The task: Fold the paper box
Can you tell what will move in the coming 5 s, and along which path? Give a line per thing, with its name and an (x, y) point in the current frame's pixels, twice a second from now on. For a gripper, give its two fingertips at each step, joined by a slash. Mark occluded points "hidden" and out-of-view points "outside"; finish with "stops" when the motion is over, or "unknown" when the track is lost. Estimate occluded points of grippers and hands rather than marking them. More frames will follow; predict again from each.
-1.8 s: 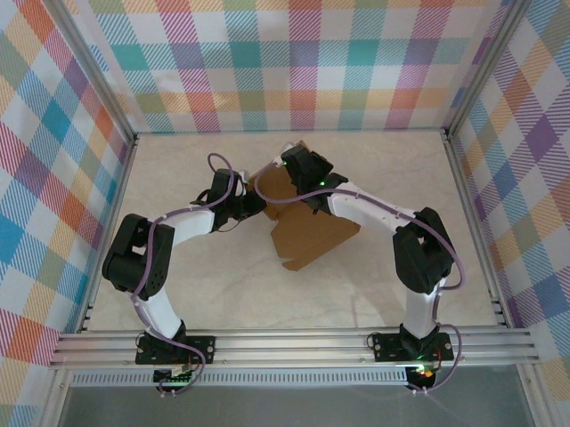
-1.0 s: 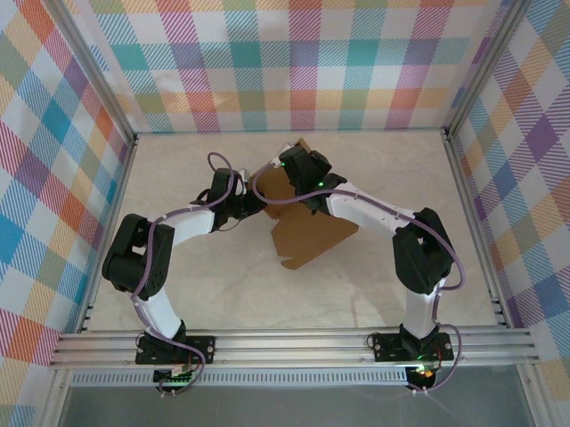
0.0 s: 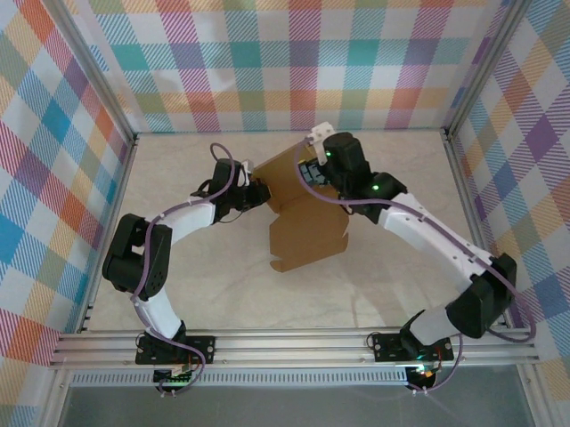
brown cardboard box: (302, 207) (289, 222) (275, 237) (268, 246) (269, 244) (271, 234) (274, 222) (278, 210) (292, 195) (296, 194) (298, 194)
robot's left gripper: (270, 194)/(270, 194) (255, 207)/(256, 207) (242, 229)/(243, 229) (241, 229)/(241, 229) (242, 229)/(242, 230) (238, 226)/(255, 229) (233, 203)/(262, 208) (206, 173)/(239, 171) (206, 187)/(239, 178) (224, 220)/(256, 207) (230, 220)/(262, 209)
robot's right gripper: (305, 161)/(335, 145) (330, 178)/(360, 171) (331, 189)/(360, 182) (287, 204)/(297, 187) (287, 211)/(289, 203) (293, 210)/(293, 209) (296, 205)/(296, 204) (320, 199)/(320, 199) (335, 223)/(336, 223) (327, 208)/(351, 218) (334, 181)/(350, 173)

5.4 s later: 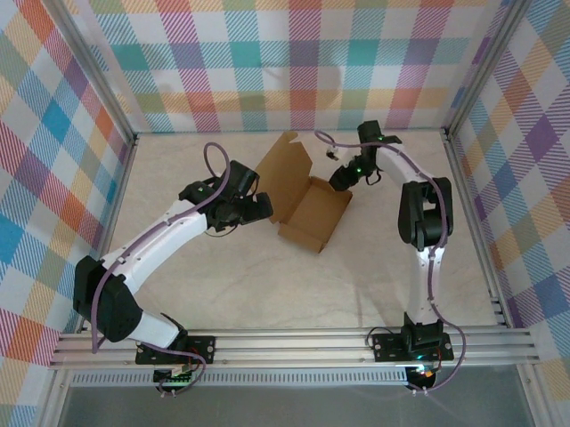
brown cardboard box: (298, 194) (300, 193) (301, 191) (313, 196) (323, 194) (321, 192) (319, 192) (318, 192) (318, 194) (316, 196) (313, 197)
robot's left gripper: (232, 220)/(264, 210) (231, 221)/(264, 212) (228, 228)/(260, 218) (225, 227)/(254, 214) (251, 231)/(268, 220) (266, 229)/(280, 219) (277, 225)/(285, 218) (280, 224)/(291, 217) (283, 227)/(290, 223) (280, 228)/(288, 226) (277, 228)/(282, 228)
robot's right gripper: (330, 185)/(337, 178) (333, 186)/(334, 184) (341, 191)/(342, 190) (354, 213)/(354, 213) (357, 224)/(357, 224) (353, 221)/(354, 221) (349, 223)/(350, 223) (348, 223)/(349, 223) (348, 223)/(349, 223) (346, 224)/(347, 224) (344, 225)/(344, 226)

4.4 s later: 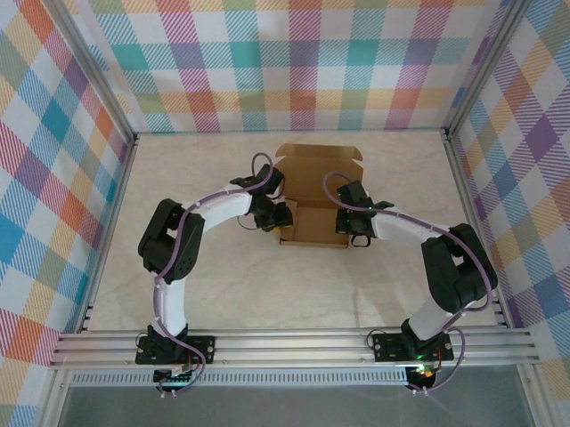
robot's left gripper: (282, 228)/(289, 226) (278, 228)/(284, 228) (276, 229)/(276, 229) (273, 228)/(276, 228) (270, 227)/(279, 228) (264, 222)/(286, 223) (252, 216)/(282, 213) (254, 167)/(276, 169) (267, 163)/(276, 169) (270, 164)/(277, 169) (277, 169)/(277, 169)
robot's right gripper: (347, 224)/(348, 224) (344, 225)/(345, 225) (342, 227)/(342, 227) (340, 228)/(341, 228) (340, 228)/(341, 229) (336, 230)/(347, 231) (329, 220)/(356, 223) (341, 190)/(370, 189) (343, 191)/(371, 188) (342, 196)/(370, 193) (342, 196)/(370, 194)

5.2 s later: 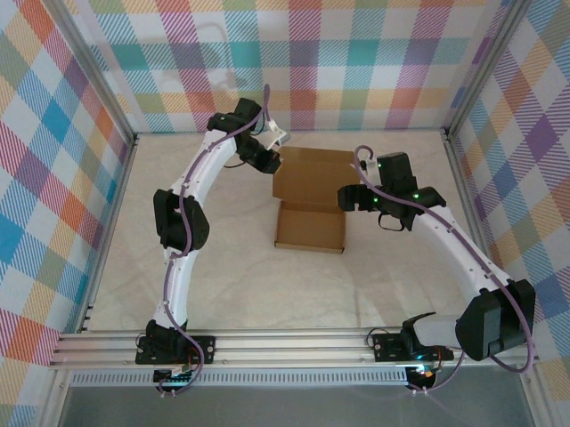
brown cardboard box: (313, 199) (308, 215) (308, 216) (307, 215) (306, 215) (308, 208) (310, 200) (313, 197) (315, 195) (316, 196) (318, 206)
robot's left gripper: (277, 169)/(277, 169) (274, 182)/(274, 182) (274, 180)/(274, 180) (274, 180)/(274, 180) (274, 180)/(274, 180) (276, 175)/(276, 175) (281, 164)/(281, 164) (286, 166)/(286, 166) (287, 173)/(287, 173) (289, 174)/(289, 174) (288, 186)/(288, 186)
robot's right gripper: (342, 197)/(370, 194) (350, 186)/(367, 179) (348, 197)/(354, 194) (349, 197)/(352, 195) (351, 200)/(352, 199) (352, 191)/(352, 191) (352, 178)/(352, 178) (352, 174)/(353, 174) (352, 182)/(353, 182) (354, 184)/(354, 185) (354, 192)/(354, 193)

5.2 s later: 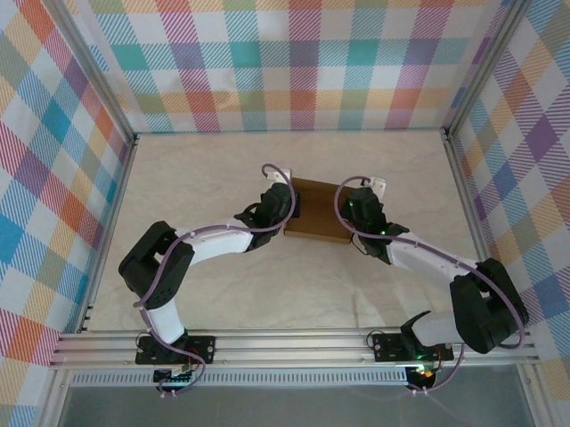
robot's left gripper: (289, 191)/(289, 191) (288, 200)/(288, 200) (289, 205)/(289, 205) (286, 208)/(286, 208) (286, 209)/(286, 209) (288, 210)/(288, 210) (281, 217)/(291, 219) (262, 228)/(292, 234) (270, 210)/(299, 214) (276, 223)/(291, 220) (277, 227)/(289, 225)
robot's right gripper: (356, 197)/(356, 197) (356, 207)/(357, 207) (357, 211)/(357, 211) (354, 213)/(369, 216) (363, 211)/(387, 217) (353, 184)/(379, 195) (344, 198)/(369, 208) (343, 202)/(368, 211) (344, 216)/(369, 225) (348, 223)/(368, 229) (347, 224)/(369, 231)

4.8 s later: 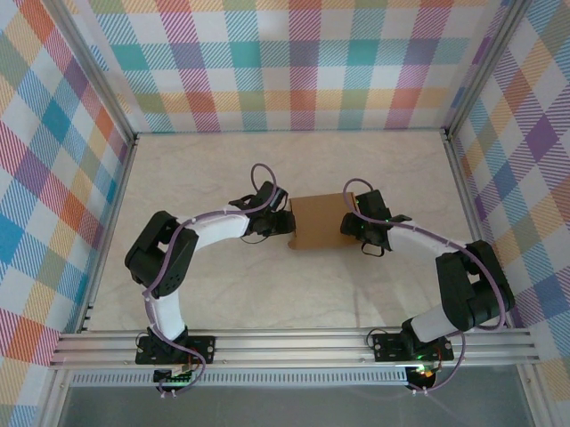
brown cardboard box: (324, 221) (324, 220) (324, 220) (324, 220) (322, 220) (318, 220) (315, 218) (318, 213) (324, 207) (327, 201) (328, 198)
robot's left gripper: (278, 227)/(290, 225) (276, 225)/(289, 223) (281, 220)/(293, 218) (286, 221)/(293, 219) (284, 223)/(289, 220) (283, 223)/(285, 222) (280, 224)/(281, 222) (277, 226)/(281, 222) (259, 208)/(280, 204) (280, 207)/(300, 235) (296, 211)/(304, 230)
robot's right gripper: (348, 226)/(367, 232) (347, 218)/(369, 225) (347, 222)/(366, 228) (351, 211)/(370, 223) (346, 213)/(360, 226) (346, 213)/(358, 227) (342, 213)/(351, 225) (342, 210)/(345, 216) (348, 204)/(351, 211) (357, 198)/(359, 206) (358, 197)/(360, 205)

